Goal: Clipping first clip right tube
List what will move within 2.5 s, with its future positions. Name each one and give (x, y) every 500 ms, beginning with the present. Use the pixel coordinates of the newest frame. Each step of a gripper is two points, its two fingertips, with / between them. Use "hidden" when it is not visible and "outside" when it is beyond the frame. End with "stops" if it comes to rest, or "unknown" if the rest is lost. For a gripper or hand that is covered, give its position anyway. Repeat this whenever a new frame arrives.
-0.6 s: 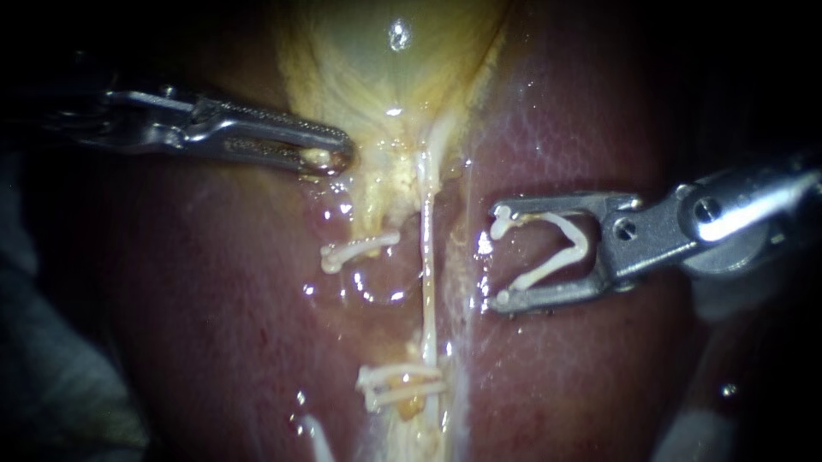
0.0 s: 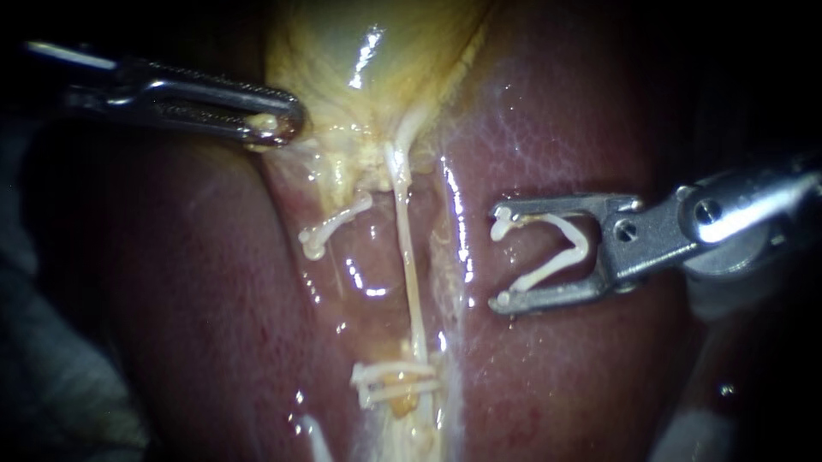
white surgical clip: (541, 253) (511, 269) (472, 288) (434, 307) (410, 327) (410, 343)
right gripper: (493, 209)/(491, 304) (471, 228)/(464, 314) (437, 253)/(426, 329) (402, 277)/(389, 346) (372, 302)/(363, 366) (369, 327)/(363, 376)

